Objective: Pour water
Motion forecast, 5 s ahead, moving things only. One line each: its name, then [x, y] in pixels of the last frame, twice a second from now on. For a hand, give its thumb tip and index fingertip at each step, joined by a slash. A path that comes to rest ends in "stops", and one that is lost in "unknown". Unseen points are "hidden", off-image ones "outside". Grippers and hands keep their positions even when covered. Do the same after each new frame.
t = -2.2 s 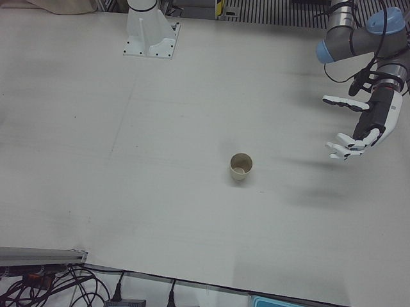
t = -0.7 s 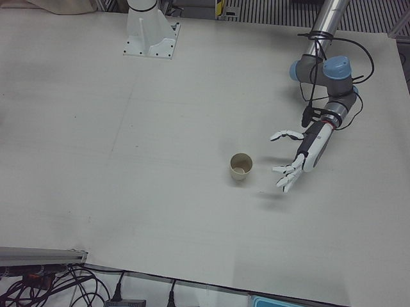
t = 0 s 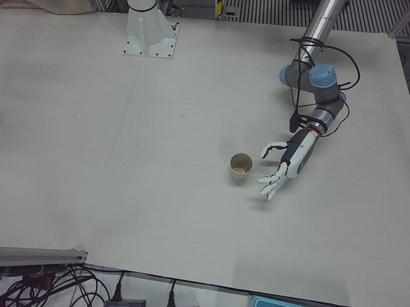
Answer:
beige cup: [241, 166] [241, 166] [240, 167] [238, 167] [236, 166] [234, 162] [233, 160] [234, 159] [242, 158] [253, 155] [264, 153]
right robot hand: [261, 157]/[259, 180] [247, 139]/[247, 183] [239, 143]/[237, 181] [231, 151]/[228, 179] [226, 154]/[223, 175] [223, 150]/[224, 168] [222, 148]/[224, 164] [223, 147]/[225, 164] [230, 146]/[233, 163] [241, 144]/[244, 161] [252, 142]/[256, 158]

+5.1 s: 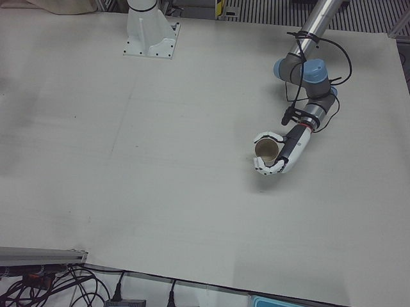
beige cup: [266, 152] [207, 145] [151, 137] [116, 123] [113, 122] [169, 136] [223, 149] [248, 150] [273, 152] [279, 154] [284, 155]
right robot hand: [254, 141]/[258, 158] [197, 133]/[197, 150] [141, 124]/[137, 141] [109, 109]/[103, 127] [107, 107]/[101, 126] [160, 122]/[159, 139] [212, 135]/[216, 151] [236, 138]/[241, 154] [260, 141]/[267, 157] [267, 143]/[269, 167] [272, 144]/[270, 177]

